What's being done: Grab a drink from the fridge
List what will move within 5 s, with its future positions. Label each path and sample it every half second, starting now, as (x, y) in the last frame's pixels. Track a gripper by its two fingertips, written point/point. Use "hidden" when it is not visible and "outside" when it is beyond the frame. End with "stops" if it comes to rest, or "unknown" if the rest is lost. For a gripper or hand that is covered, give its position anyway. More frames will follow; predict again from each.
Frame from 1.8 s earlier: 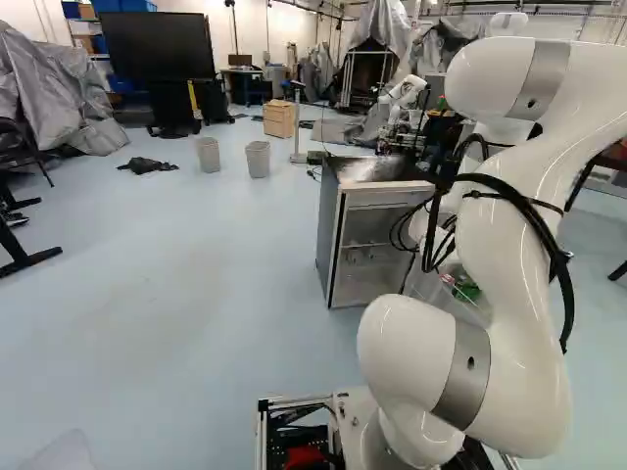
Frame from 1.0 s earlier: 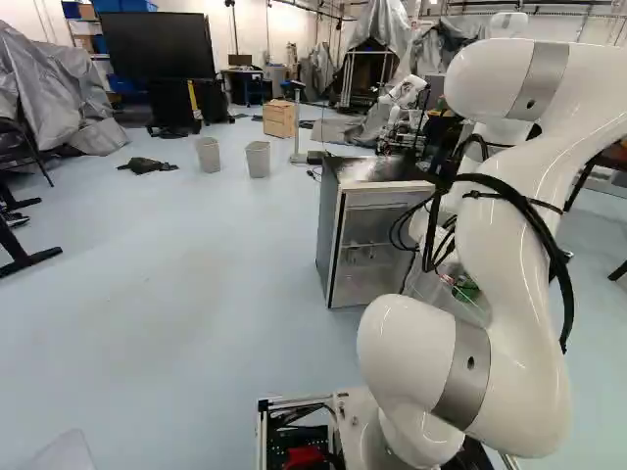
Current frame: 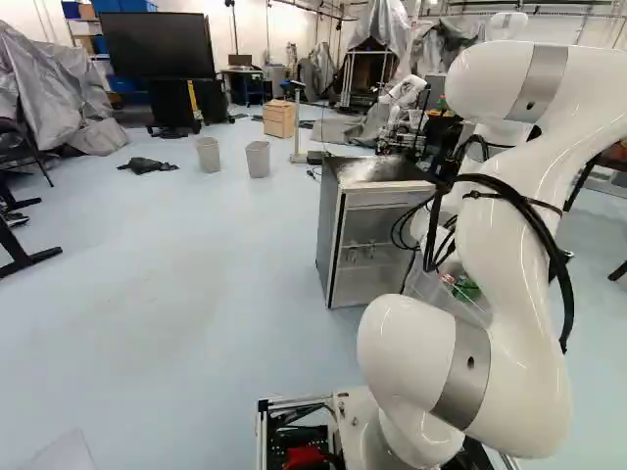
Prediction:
robot's right gripper: (482, 242)/(503, 255) (486, 244)/(499, 253) (482, 244)/(495, 253) (477, 242)/(490, 250) (468, 236)/(482, 243) (455, 230)/(470, 237) (436, 224)/(451, 230) (412, 218)/(428, 222) (385, 215)/(400, 217) (371, 205)/(385, 206) (370, 209)/(384, 210)

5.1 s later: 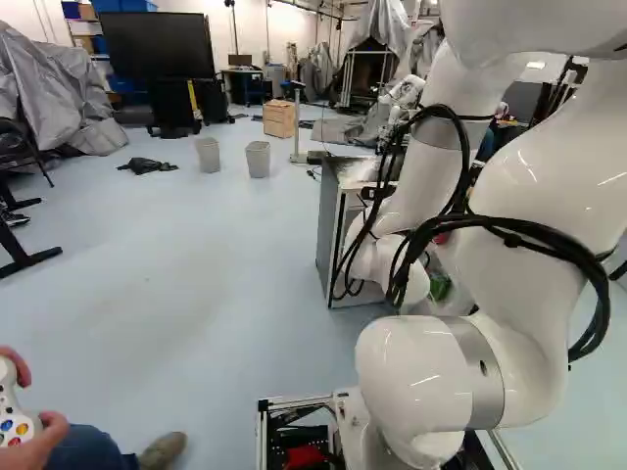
red soda can: hidden hidden hidden hidden hidden hidden (373, 186) (372, 183) (371, 178) (369, 172) (368, 170)
robot's right gripper: (369, 209)/(384, 211) (368, 212)/(382, 214) (368, 211)/(381, 213) (370, 202)/(383, 204) (370, 194)/(383, 197) (369, 187)/(382, 189) (369, 179)/(382, 181) (369, 171)/(381, 173) (367, 166)/(379, 168) (365, 163)/(377, 165) (364, 160)/(375, 162)

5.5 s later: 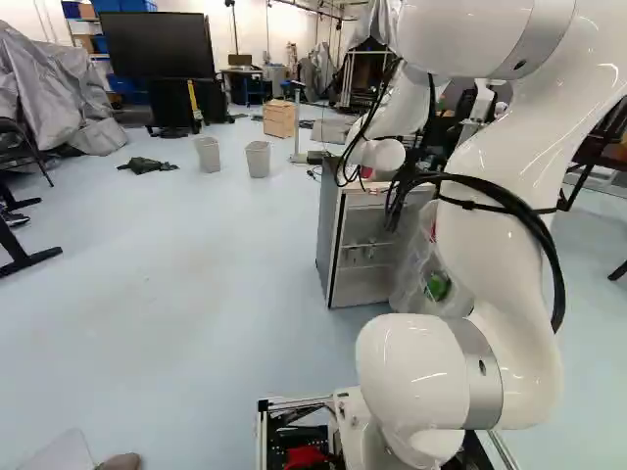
robot's right gripper: (363, 158)/(374, 160) (363, 159)/(374, 161) (362, 163)/(373, 165) (353, 162)/(385, 168) (359, 166)/(394, 173) (376, 164)/(412, 174) (401, 167)/(437, 183) (428, 173)/(462, 197) (456, 182)/(484, 213) (471, 186)/(497, 218) (481, 190)/(505, 223)

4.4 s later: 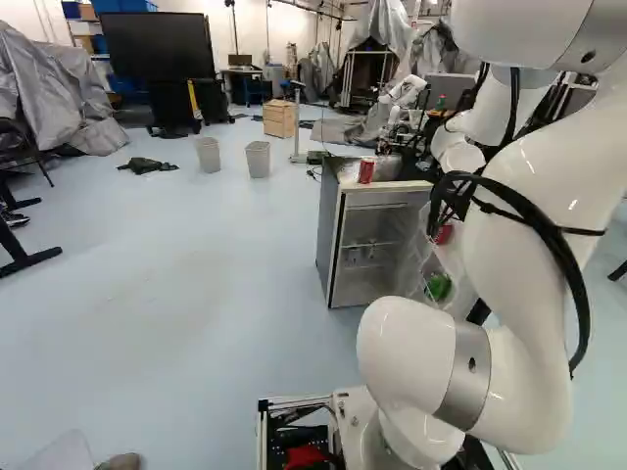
mini fridge door: (447, 270) (447, 270) (447, 270) (447, 270) (447, 270) (447, 270) (447, 270) (447, 270) (444, 271) (435, 275) (425, 278)
robot's right gripper: (469, 185)/(495, 218) (480, 188)/(504, 221) (485, 195)/(511, 228) (489, 204)/(518, 236) (496, 211)/(528, 246) (494, 216)/(525, 250) (490, 224)/(520, 258) (485, 225)/(515, 258) (478, 225)/(509, 259) (471, 225)/(502, 259) (463, 226)/(495, 260)

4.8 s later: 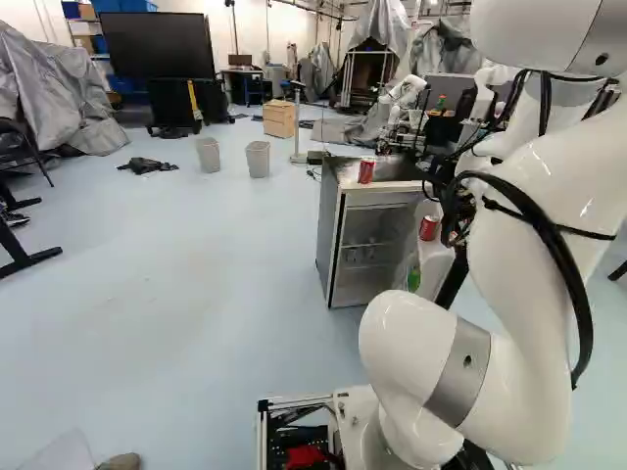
mini fridge door: (428, 277) (420, 279) (412, 281) (409, 282) (404, 282) (396, 282) (391, 282) (390, 281) stops
robot's right gripper: (466, 226)/(498, 259) (458, 226)/(490, 260) (452, 227)/(486, 259) (443, 228)/(478, 259) (435, 228)/(470, 260) (424, 229)/(460, 259) (416, 231)/(452, 261) (413, 238)/(452, 262) (410, 244)/(453, 262) (407, 248)/(451, 260) (393, 245)/(434, 249)

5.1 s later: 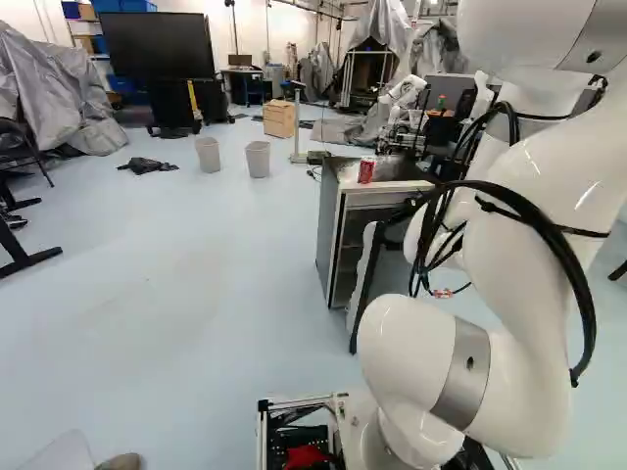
mini fridge door: (386, 278) (384, 273) (382, 269) (381, 265) (380, 261) (379, 257) (379, 253) stops
robot's right gripper: (389, 245)/(430, 247) (382, 242)/(421, 242) (376, 237)/(413, 236) (371, 232)/(406, 229) (366, 227)/(400, 224) (362, 222)/(394, 218) (358, 218)/(389, 213) stops

